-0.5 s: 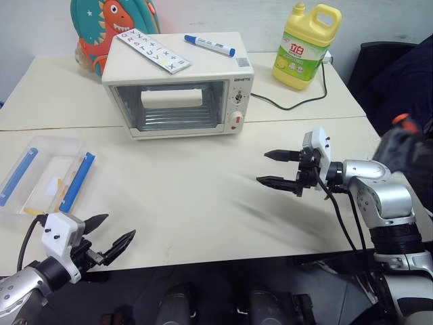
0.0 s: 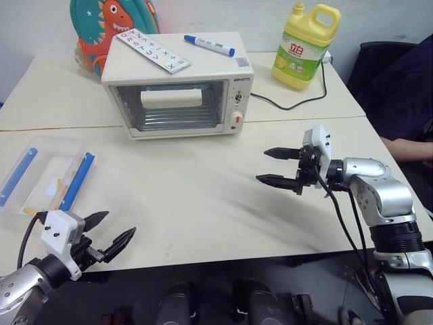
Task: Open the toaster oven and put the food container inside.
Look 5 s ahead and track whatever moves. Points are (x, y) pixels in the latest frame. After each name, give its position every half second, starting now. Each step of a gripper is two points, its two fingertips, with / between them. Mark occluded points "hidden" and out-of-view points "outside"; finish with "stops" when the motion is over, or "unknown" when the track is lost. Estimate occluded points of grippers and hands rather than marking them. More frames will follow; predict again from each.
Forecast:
glass toaster oven door with white handle: (173, 107) (169, 107) (165, 107) (162, 107) (162, 108) (158, 130) (156, 139) (168, 160) (170, 161) stops
clear food container with blue clips: (44, 180) (40, 182) (36, 184) (33, 186) (32, 186) (29, 187) (28, 188) (32, 186) (37, 183) (43, 180) (39, 183)
left gripper: (109, 212)/(136, 227) (98, 187)/(129, 204) (87, 162)/(122, 181) (84, 153)/(120, 173) (83, 146)/(120, 167) (101, 111)/(119, 127) (133, 117)/(135, 121) (137, 169)/(138, 171) (112, 201)/(112, 203) (19, 248)/(22, 251) (24, 221)/(25, 225)
right gripper: (264, 152)/(255, 177) (230, 130)/(220, 154) (197, 108)/(186, 131) (186, 100)/(174, 122) (186, 101)/(175, 121) (184, 134)/(176, 157) (189, 149)/(181, 173) (236, 156)/(233, 188) (229, 142)/(233, 179) (219, 141)/(233, 177) (217, 145)/(231, 183)

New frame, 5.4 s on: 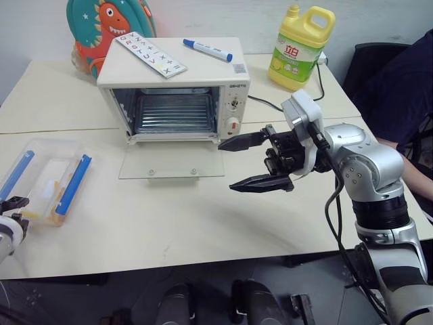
glass toaster oven door with white handle: (172, 161) (172, 161) (173, 161) (174, 163) (173, 164) (173, 164) (171, 164) (169, 163) (165, 165) (166, 165) (160, 108)
clear food container with blue clips: (40, 182) (39, 182) (116, 150) (167, 142) (169, 145) (167, 146) (167, 131) (167, 112) (161, 109) stops
left gripper: (28, 199)/(28, 203) (17, 205)/(18, 209) (83, 158)/(83, 166) (136, 137)/(136, 143) (135, 124)/(134, 130) (149, 174)/(150, 178) (157, 161)/(159, 164) (162, 128)/(163, 132) (146, 139)/(156, 145) (80, 137)/(108, 165) (60, 140)/(92, 165)
right gripper: (217, 148)/(229, 187) (231, 147)/(238, 185) (254, 146)/(254, 180) (269, 148)/(264, 180) (261, 154)/(257, 176) (216, 165)/(215, 171) (200, 150)/(199, 152) (193, 127)/(193, 129) (224, 152)/(223, 154) (221, 188)/(221, 190) (244, 105)/(235, 120)

